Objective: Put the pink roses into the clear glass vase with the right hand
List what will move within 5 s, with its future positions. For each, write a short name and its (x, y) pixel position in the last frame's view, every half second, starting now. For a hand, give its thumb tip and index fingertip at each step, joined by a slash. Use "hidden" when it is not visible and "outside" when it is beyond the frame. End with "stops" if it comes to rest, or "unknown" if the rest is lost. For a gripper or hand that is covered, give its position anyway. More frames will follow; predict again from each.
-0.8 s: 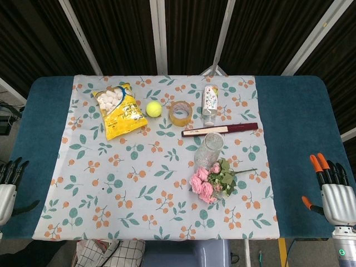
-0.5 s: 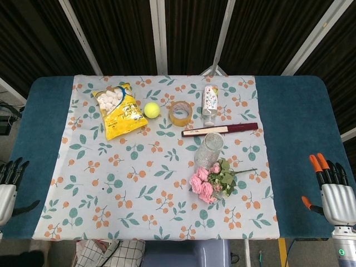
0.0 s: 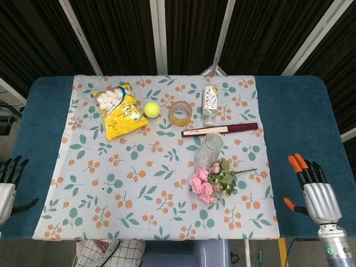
pink rose bouquet: (214, 181) (214, 181) (214, 181) (212, 184) (220, 181) (248, 157) (275, 116) (269, 96) (248, 96) (243, 103) (240, 112)
left robot hand: (38, 199)/(28, 160) (39, 201)/(31, 160) (42, 201)/(33, 161) (42, 200)/(32, 160) (42, 200)/(32, 160) (43, 201)/(32, 160) (45, 201)/(35, 161) stops
right robot hand: (285, 199)/(290, 157) (251, 199)/(246, 159) (231, 195)/(224, 157) (225, 193)/(218, 167) (229, 190)/(223, 169) (251, 170)/(251, 153) (266, 128)/(274, 122) (254, 104)/(262, 101) (235, 104)/(244, 101) (231, 110)/(239, 106) (229, 118)/(237, 114)

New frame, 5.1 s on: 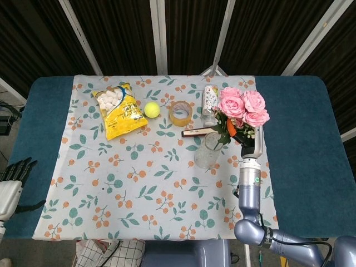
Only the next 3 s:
pink rose bouquet: (239, 114) (233, 120) (226, 127) (217, 134) (209, 139) stops
right robot hand: (229, 120)/(236, 116) (224, 126)/(231, 122) (216, 136)/(224, 130) (212, 148)/(227, 118) (209, 155)/(230, 114) (225, 171)/(244, 129) (275, 188)/(289, 145)

